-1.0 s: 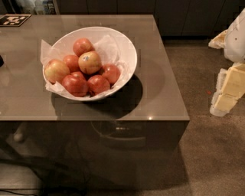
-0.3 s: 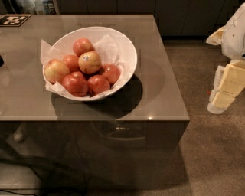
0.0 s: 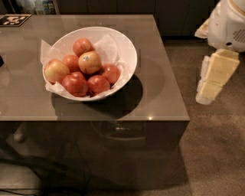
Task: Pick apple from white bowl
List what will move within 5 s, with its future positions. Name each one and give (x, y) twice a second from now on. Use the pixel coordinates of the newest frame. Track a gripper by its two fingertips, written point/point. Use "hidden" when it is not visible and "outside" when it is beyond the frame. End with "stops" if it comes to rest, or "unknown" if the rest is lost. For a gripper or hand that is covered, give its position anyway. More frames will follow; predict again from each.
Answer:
robot gripper: (204, 101)/(196, 35) (183, 91)/(174, 26) (161, 85)/(154, 23) (138, 79)/(135, 23) (123, 75)/(121, 23) (109, 71)/(110, 23) (94, 68)/(96, 25) (94, 69)/(98, 27) (91, 72)/(96, 32) (87, 76)/(94, 40) (86, 78)/(92, 42)

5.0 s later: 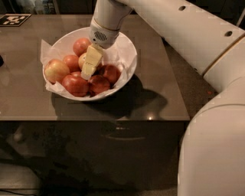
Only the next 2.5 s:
yellow-red apple with sticker: (90, 62) (90, 62) (90, 62) (90, 61) (90, 59) (85, 34)
robot gripper: (86, 78)/(92, 42) (86, 77)/(92, 45) (87, 75)/(92, 51) (88, 73)/(92, 54) (89, 72)/(93, 51) (83, 51)/(87, 28)

